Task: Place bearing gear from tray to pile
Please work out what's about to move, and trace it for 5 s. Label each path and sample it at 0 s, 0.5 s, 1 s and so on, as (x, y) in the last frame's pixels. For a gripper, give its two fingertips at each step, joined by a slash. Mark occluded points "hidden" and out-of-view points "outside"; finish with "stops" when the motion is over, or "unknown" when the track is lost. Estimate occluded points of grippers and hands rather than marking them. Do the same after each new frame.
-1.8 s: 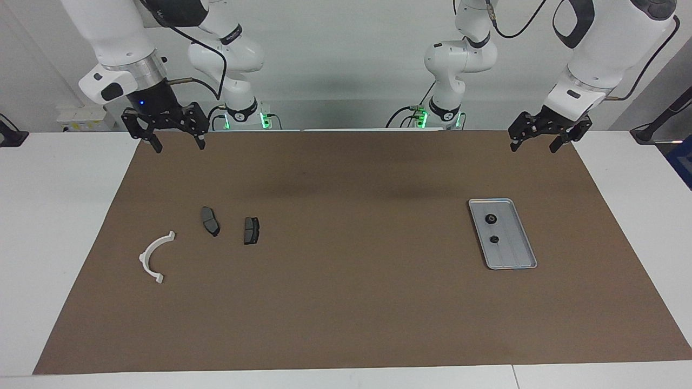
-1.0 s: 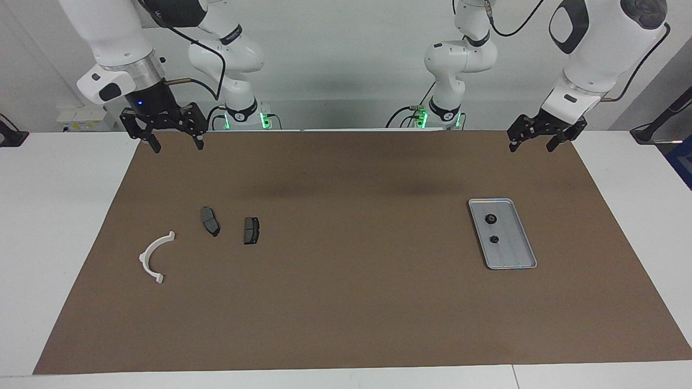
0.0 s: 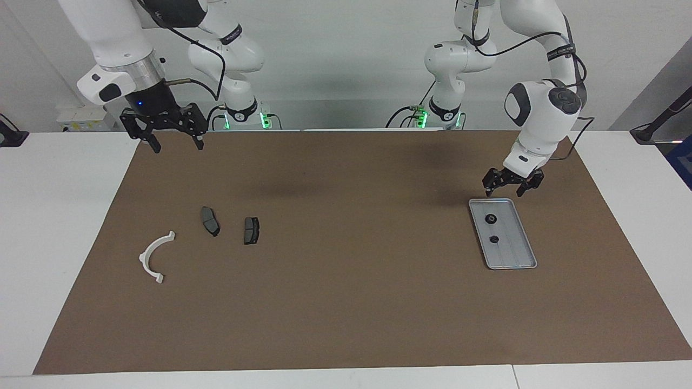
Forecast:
larger black bearing gear: (491, 218) (491, 218) (491, 218) (491, 218) (491, 218) (491, 218) (491, 218) (495, 217) (482, 218) (426, 221) (378, 231)
robot's left gripper: (490, 195)/(519, 194) (493, 207)/(521, 207) (493, 216)/(520, 216) (489, 218)/(517, 218) (483, 220)/(511, 220) (484, 220)/(511, 221) (484, 222)/(509, 222) (492, 223)/(502, 223) (500, 220)/(510, 219) (429, 223)/(438, 219) (376, 237)/(384, 232)
robot's right gripper: (159, 150)/(199, 147) (159, 150)/(199, 147) (165, 149)/(204, 145) (169, 147)/(208, 142) (165, 142)/(204, 137) (166, 141)/(205, 136) (163, 140)/(202, 135) (166, 138)/(205, 133) (168, 138)/(207, 132) (170, 138)/(209, 131) (182, 144)/(221, 138)

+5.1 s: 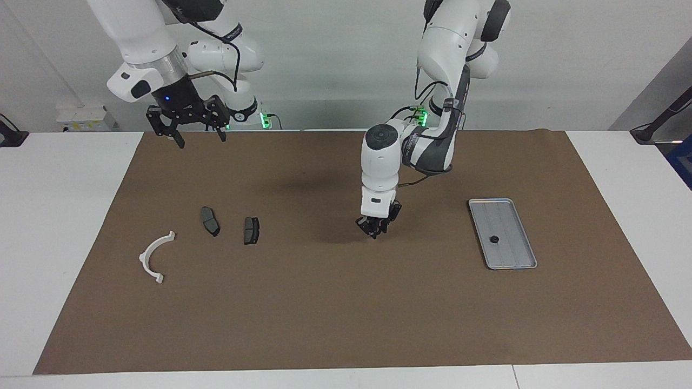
robot's left gripper: (375, 238)/(383, 233) (370, 238)/(379, 233) (369, 244)/(390, 231) (432, 243)/(460, 230) (483, 236)/(513, 230) (490, 237)/(519, 234) (489, 239)/(518, 237) (488, 242)/(515, 239) (491, 243)/(512, 242) (491, 245)/(509, 244) (496, 246)/(501, 245)
robot's right gripper: (186, 147)/(224, 141) (200, 171)/(235, 166) (218, 190)/(252, 188) (255, 211)/(286, 212) (276, 213)/(304, 220) (305, 214)/(333, 222) (335, 220)/(363, 231) (349, 225)/(377, 236) (363, 224)/(392, 233) (364, 228)/(389, 236) (365, 231)/(388, 238)

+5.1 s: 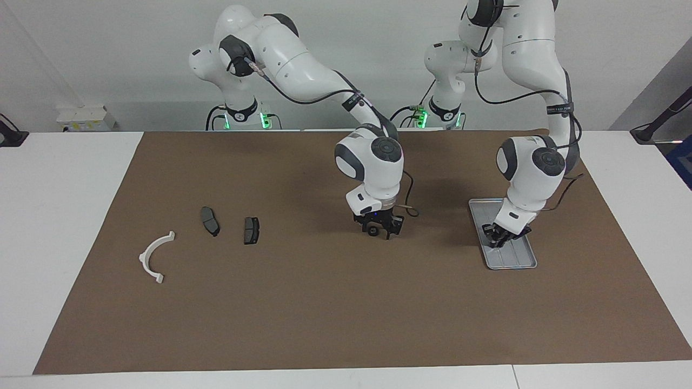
larger black bearing gear: (373, 231) (373, 231) (372, 231) (328, 233) (256, 237) (208, 245) (193, 253) (194, 257) (192, 263) stops
smaller black bearing gear: (494, 241) (494, 241) (500, 237) (501, 238) (475, 238) (424, 231) (366, 221) (353, 225) (353, 227) (355, 220) (355, 219)
robot's left gripper: (496, 246)/(501, 245) (498, 243)/(503, 243) (502, 240)/(508, 239) (502, 241)/(507, 239) (488, 242)/(493, 241) (429, 235)/(434, 234) (364, 226)/(369, 224) (352, 229)/(357, 228) (354, 231)/(357, 231) (349, 236)/(369, 230) (377, 248)/(406, 237)
robot's right gripper: (365, 231)/(387, 238) (370, 234)/(380, 237) (368, 233)/(378, 237) (322, 235)/(334, 238) (243, 236)/(257, 236) (199, 251)/(213, 249) (186, 256)/(200, 254) (188, 261)/(200, 259) (185, 268)/(197, 266) (187, 271)/(199, 269) (181, 270)/(212, 265)

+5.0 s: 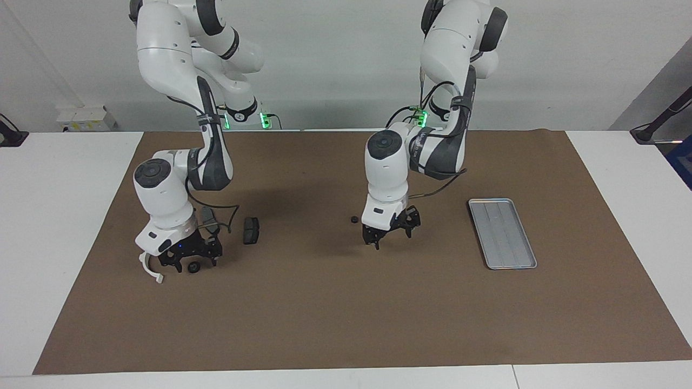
smaller black bearing gear: (355, 219) (355, 219) (355, 219) (355, 219) (355, 219) (355, 219) (355, 219) (355, 219) (356, 219) (349, 221) (293, 236)
robot's left gripper: (377, 248)/(406, 237) (451, 227)/(484, 218) (538, 197)/(571, 190) (546, 175)/(579, 172) (540, 170)/(573, 168) (539, 161)/(573, 159) stops
robot's right gripper: (181, 271)/(211, 265) (220, 238)/(254, 237) (287, 211)/(318, 218) (324, 204)/(353, 211) (345, 217)/(370, 224) (345, 222)/(369, 228) (342, 220)/(364, 226) (349, 217)/(365, 222) (354, 219)/(360, 221) (350, 219)/(357, 221) (291, 234)/(299, 236)

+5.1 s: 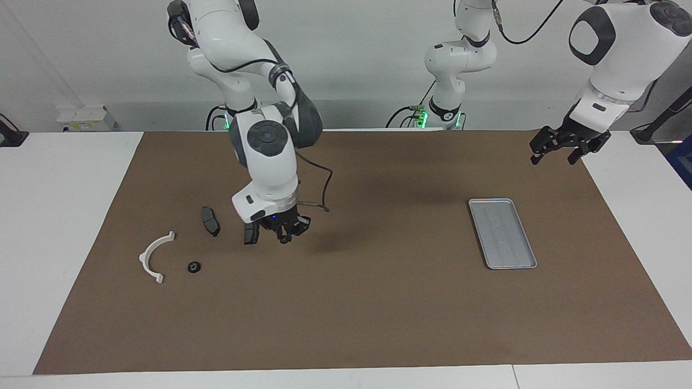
smaller black bearing gear: (284, 239) (234, 259) (224, 270) (230, 275) stops
robot's right gripper: (281, 237)/(289, 238) (225, 257)/(233, 257) (219, 270)/(227, 270) (229, 275)/(236, 274) (229, 274)/(244, 274) (221, 271)/(252, 270) (215, 267)/(247, 267) (195, 236)/(230, 236) (174, 160)/(214, 159) (178, 127)/(217, 126) (178, 135)/(217, 134)

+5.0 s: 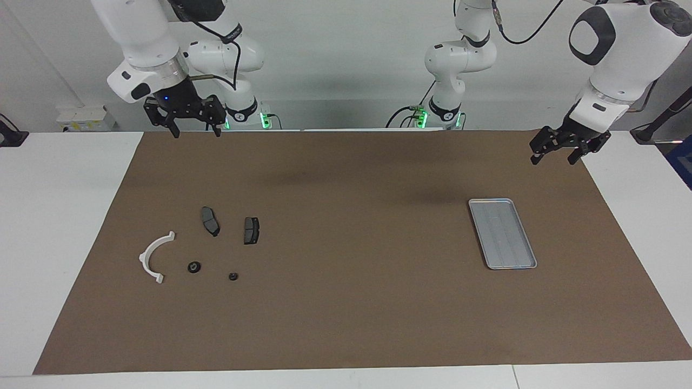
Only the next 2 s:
robot's right gripper: (178, 135)/(217, 134) (174, 147)/(212, 146) stops

